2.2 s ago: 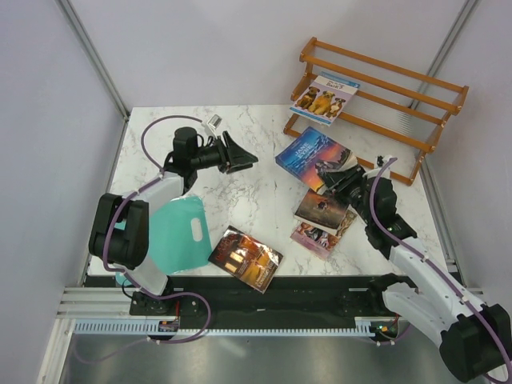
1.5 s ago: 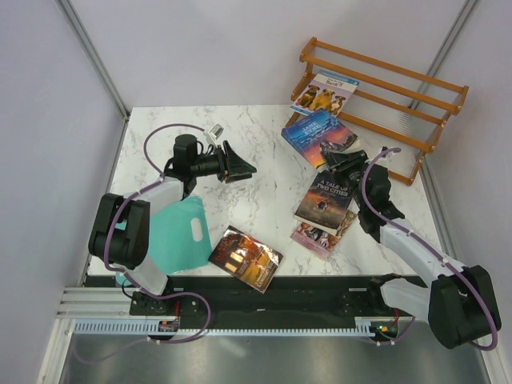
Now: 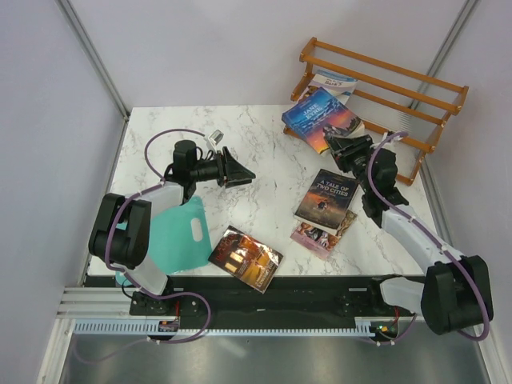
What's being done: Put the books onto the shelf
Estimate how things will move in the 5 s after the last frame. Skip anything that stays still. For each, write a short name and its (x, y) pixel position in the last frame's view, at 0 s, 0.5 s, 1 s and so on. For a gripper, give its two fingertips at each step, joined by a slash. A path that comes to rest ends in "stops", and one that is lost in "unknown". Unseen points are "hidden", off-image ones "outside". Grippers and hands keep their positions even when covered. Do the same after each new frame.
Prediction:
blue Jane Eyre book: (323, 122) (317, 121) (336, 133) (361, 142) (380, 138) (384, 134) (387, 129) (390, 123) (387, 117) (376, 114) (373, 114)
robot's left gripper: (251, 180)/(255, 175) (251, 181)/(255, 176) (251, 183)/(254, 180) (251, 183)/(254, 180) (251, 185)/(254, 181) (251, 188)/(254, 184) (251, 190)/(254, 186) (251, 191)/(254, 187) (251, 194)/(254, 190) stops
robot's right gripper: (327, 137)/(328, 142) (323, 137)/(325, 141) (338, 147)/(340, 151) (361, 157)/(362, 162) (379, 152)/(380, 157) (379, 146)/(380, 152) (382, 141)/(382, 147) (383, 137)/(381, 142) (379, 127)/(378, 131) (364, 124)/(364, 129) (363, 124)/(362, 129)

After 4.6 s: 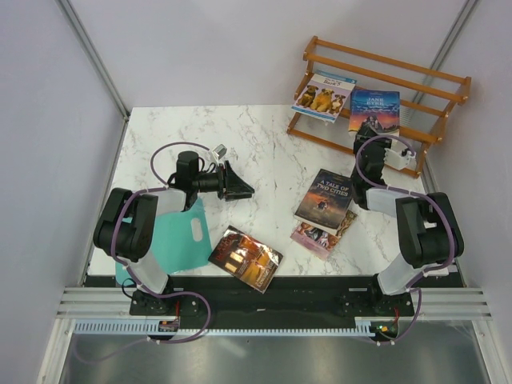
robot's left gripper: (251, 195)/(254, 191) (251, 197)/(254, 193) (250, 203)/(253, 198) (250, 205)/(253, 201) (249, 206)/(252, 202) (249, 207)/(252, 203) (249, 209)/(252, 204) (249, 210)/(252, 205) (249, 211)/(251, 206) (248, 211)/(251, 207) (248, 206)/(252, 201)
robot's right gripper: (364, 124)/(364, 129) (362, 125)/(362, 130) (351, 112)/(349, 125) (352, 108)/(348, 126) (349, 113)/(346, 131) (345, 119)/(343, 137) (342, 123)/(342, 142) (341, 122)/(342, 140) (345, 109)/(346, 127) (353, 108)/(353, 126) (350, 117)/(355, 136)

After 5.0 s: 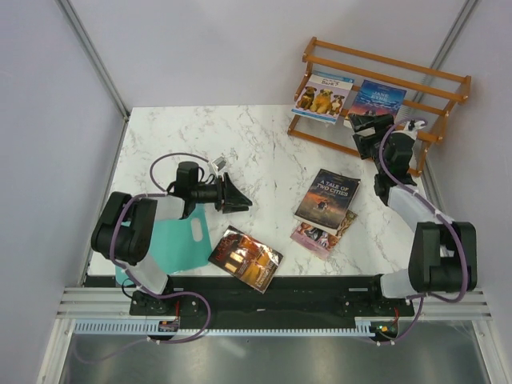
dark A Tale of Two Cities book: (327, 201) (326, 199) (324, 197) (323, 196) (323, 196) (319, 196) (312, 192) (307, 188) (306, 184) (316, 170) (316, 162)
robot's left gripper: (248, 207)/(252, 203) (265, 194)/(272, 190) (285, 199)/(294, 195) (288, 200)/(297, 196) (290, 197)/(299, 193) (296, 198)/(305, 194) (284, 202)/(294, 198) (291, 189)/(297, 185) (300, 183)/(302, 182) (308, 163)/(310, 162) (309, 154)/(310, 153)
robot's right gripper: (350, 116)/(355, 134) (346, 179)/(359, 198) (339, 198)/(353, 217) (346, 191)/(360, 210) (338, 182)/(352, 199) (332, 186)/(333, 188) (321, 184)/(323, 187) (313, 179)/(314, 182) (310, 177)/(320, 187) (317, 182)/(329, 194) (319, 187)/(328, 200)

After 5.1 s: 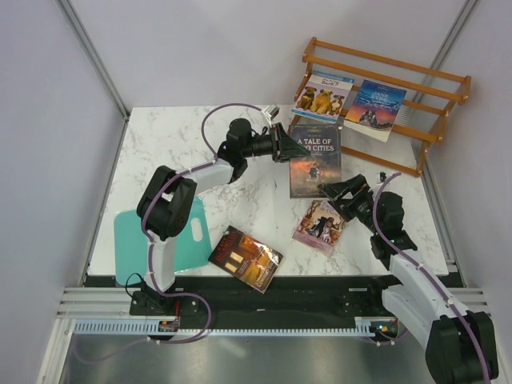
dark A Tale of Two Cities book: (316, 162) (314, 162) (312, 162) (310, 162) (321, 147) (340, 132) (355, 122) (368, 114) stops
robot's left gripper: (309, 154)/(310, 152) (309, 152)/(310, 150) (305, 158)/(306, 156) (264, 157)/(269, 151) (261, 178)/(267, 172) (260, 180)/(266, 175) (260, 180)/(266, 175) (260, 182)/(266, 177) stops
robot's right gripper: (319, 186)/(328, 199) (322, 182)/(326, 191) (320, 185)/(321, 188) (317, 178)/(319, 181) (324, 162)/(326, 165) (344, 144)/(345, 147) (362, 138)/(363, 142) (376, 125)/(376, 129) (378, 123)/(378, 127) (375, 131)/(375, 135) (372, 137)/(371, 141)

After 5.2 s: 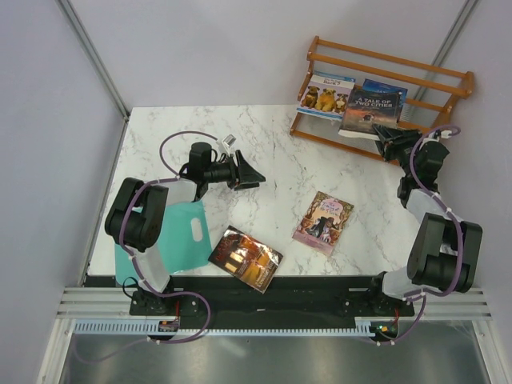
dark A Tale of Two Cities book: (370, 113) (376, 102) (378, 99) (377, 101) (376, 103) (372, 103) (370, 103) (377, 101) stops
robot's right gripper: (375, 126)/(374, 130) (385, 108)/(383, 112) (384, 106)/(383, 110) (381, 115)/(380, 119) (379, 120)/(378, 124) (374, 121)/(374, 125) (373, 118)/(373, 122) (382, 115)/(381, 120) (383, 112)/(382, 116) (387, 107)/(385, 120) (388, 112)/(387, 119)

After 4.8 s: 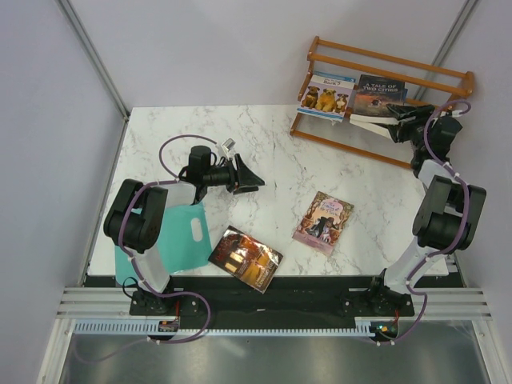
robot's left gripper: (258, 188)/(264, 183) (258, 190)/(264, 184) (258, 189)/(264, 184) (258, 189)/(264, 184) (258, 189)/(264, 184) (257, 192)/(263, 187) (257, 191)/(263, 187) (257, 192)/(263, 188) (257, 193)/(263, 188) (265, 199)/(274, 195) (292, 211)/(303, 208)
robot's right gripper: (389, 106)/(387, 120) (388, 118)/(388, 122) (389, 116)/(389, 120) (389, 114)/(389, 118) (391, 105)/(391, 126) (400, 128)/(412, 149) (418, 149)/(435, 171) (421, 168)/(436, 189) (411, 162)/(424, 181) (359, 190)/(372, 206) (342, 229)/(352, 241)

